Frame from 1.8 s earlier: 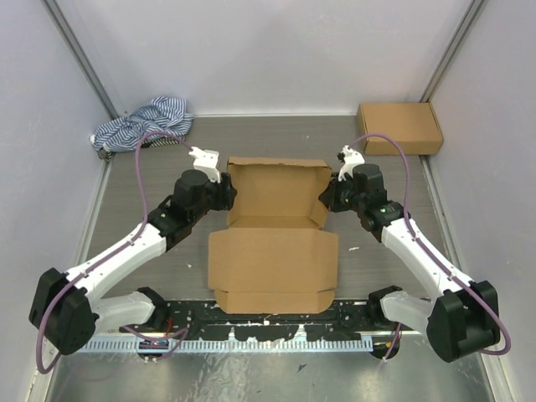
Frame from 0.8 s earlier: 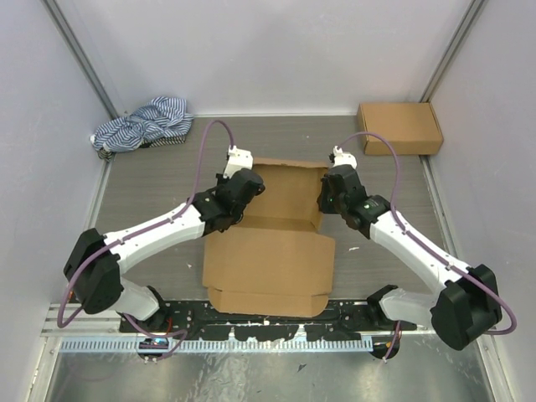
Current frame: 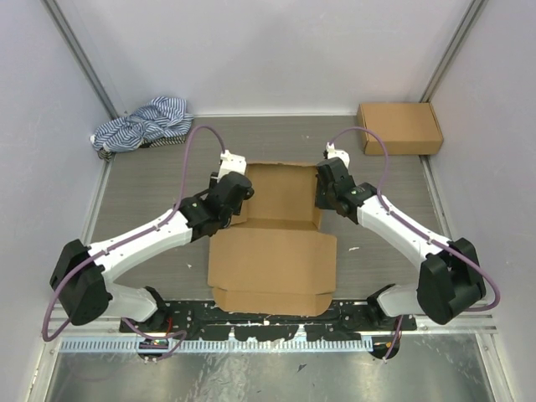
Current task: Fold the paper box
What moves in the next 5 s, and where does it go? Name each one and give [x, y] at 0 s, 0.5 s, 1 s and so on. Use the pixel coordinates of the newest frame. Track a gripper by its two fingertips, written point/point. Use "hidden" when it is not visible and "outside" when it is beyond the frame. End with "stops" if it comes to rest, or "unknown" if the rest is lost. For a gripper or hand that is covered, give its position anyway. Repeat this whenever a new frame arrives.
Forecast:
robot's left gripper: [221, 194]/[234, 197] [225, 201]/[233, 203] [229, 198]/[229, 198] [228, 197]/[228, 197] [216, 194]/[233, 196] [208, 194]/[227, 195] [206, 189]/[224, 190] [229, 184]/[241, 184] [229, 188]/[240, 188] [235, 191]/[235, 191] [233, 189]/[233, 189]
robot's right gripper: [319, 199]/[320, 200] [318, 198]/[319, 198] [318, 199]/[319, 199] [317, 198]/[318, 198] [317, 202]/[318, 202] [311, 201]/[320, 201] [301, 194]/[324, 196] [307, 196]/[329, 198] [308, 198]/[329, 200] stops

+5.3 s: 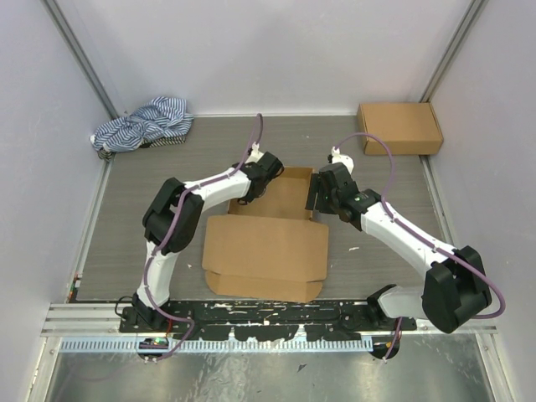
brown cardboard box with hinged lid: [266, 237] [264, 235] [267, 229] [270, 229] [270, 229] [270, 229] [270, 229] [259, 228] [257, 213] [225, 207] [190, 212]
robot's left gripper: [227, 190]/[233, 193] [225, 188]/[231, 189] [228, 189]/[228, 189] [211, 185]/[229, 186] [195, 200]/[214, 202] [181, 214]/[200, 216] stops
robot's right gripper: [309, 202]/[329, 204] [307, 203]/[327, 205] [306, 203]/[326, 205] [301, 190]/[323, 191] [272, 157]/[290, 149] [251, 159]/[264, 148] [244, 171]/[256, 159] [248, 170]/[258, 161] [286, 171]/[287, 171] [271, 225]/[297, 223] [255, 199]/[283, 189]

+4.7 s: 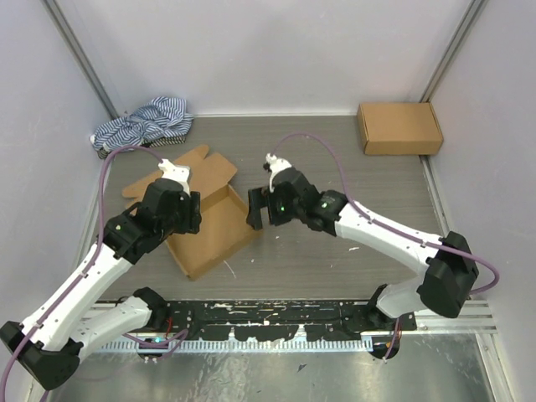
brown cardboard box with hinged lid: [194, 211] [190, 212] [190, 212] [190, 212] [198, 210] [245, 203] [255, 200] [255, 200] [257, 201] [261, 200] [267, 198]
robot's left gripper: [181, 214]/[200, 217] [180, 214]/[198, 216] [180, 214]/[198, 216] [180, 214]/[199, 216] [180, 214]/[199, 216] [194, 212]/[212, 212] [199, 197]/[219, 195] [185, 188]/[199, 181] [190, 193]/[203, 187] [189, 194]/[202, 188] [194, 196]/[207, 190]
robot's right gripper: [249, 219]/[276, 211] [244, 203]/[262, 194] [236, 208]/[250, 200] [232, 207]/[245, 201] [239, 207]/[241, 207] [294, 214]/[296, 213] [294, 207]/[322, 207] [294, 186]/[311, 189] [294, 212]/[307, 212] [307, 211]/[308, 211] [300, 211]/[319, 207]

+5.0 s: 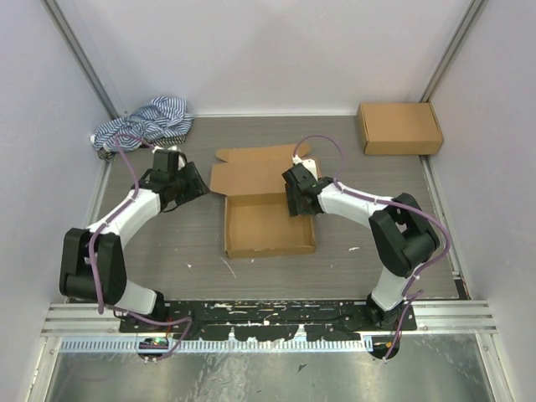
robot's left gripper: [194, 196]/[208, 190] [209, 183]/[220, 176] [217, 180]/[226, 174] [227, 173]/[227, 173] [227, 174]/[227, 174] [226, 169]/[226, 169] [223, 164]/[224, 164] [203, 154]/[213, 153] [205, 158]/[216, 157] [200, 164]/[212, 163] [206, 165]/[218, 165]
robot's right gripper: [299, 211]/[320, 207] [315, 181]/[342, 183] [318, 182]/[346, 185] [322, 181]/[347, 186] [326, 170]/[347, 177] [319, 170]/[328, 172] [317, 162]/[317, 162] [321, 171]/[321, 171] [321, 176]/[321, 176] stops

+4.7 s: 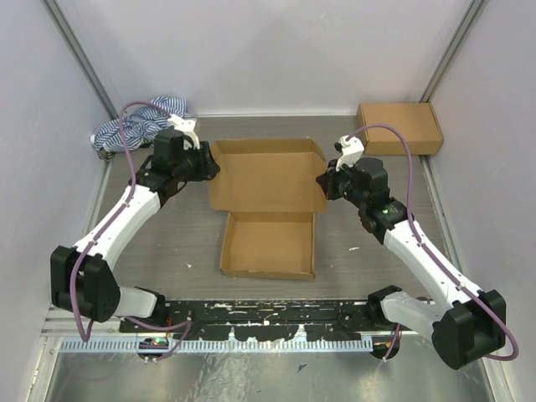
brown cardboard box with hinged lid: [268, 206] [267, 206] [267, 205] [267, 206] [269, 209] [275, 209] [278, 210] [279, 195] [280, 184] stops
robot's left gripper: [207, 167]/[218, 167] [203, 164]/[215, 164] [204, 155]/[216, 156] [210, 157]/[217, 158] [213, 160]/[220, 162] [219, 169]/[224, 170] [225, 172]/[225, 172] [227, 161]/[227, 161] [230, 155]/[230, 155] [237, 151]/[237, 151] [237, 152]/[237, 152]
robot's right gripper: [318, 178]/[318, 178] [318, 177]/[318, 177] [317, 178]/[317, 178] [317, 178]/[317, 178] [317, 179]/[317, 179] [321, 178]/[321, 178] [320, 175]/[320, 175] [316, 164]/[328, 162] [320, 159]/[331, 156] [326, 158]/[338, 156] [335, 150]/[345, 148]

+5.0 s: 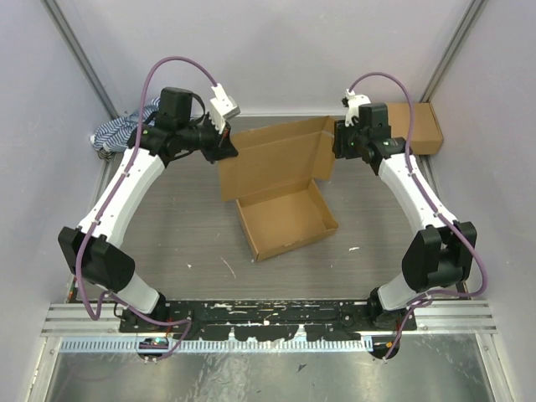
brown cardboard box with hinged lid: [281, 185] [280, 186] [277, 183] [273, 179] [272, 179] [271, 180] [270, 179] [270, 179] [267, 182] [268, 177] [264, 174]
robot's left gripper: [237, 153]/[237, 153] [237, 155]/[237, 155] [231, 147]/[235, 150] [207, 150]/[216, 154] [225, 147]/[235, 153] [220, 136]/[231, 145] [221, 134]/[231, 144] [216, 134]/[226, 143] [224, 144]/[224, 144] [224, 144]/[224, 144] [221, 137]/[221, 137]
robot's right gripper: [335, 149]/[346, 147] [322, 146]/[330, 144] [321, 147]/[322, 147] [325, 152]/[325, 152] [321, 154]/[322, 154] [320, 154]/[321, 154] [319, 155]/[320, 155] [319, 155]/[320, 155] [315, 156]/[315, 156] [313, 147]/[314, 147] [308, 143]/[308, 143]

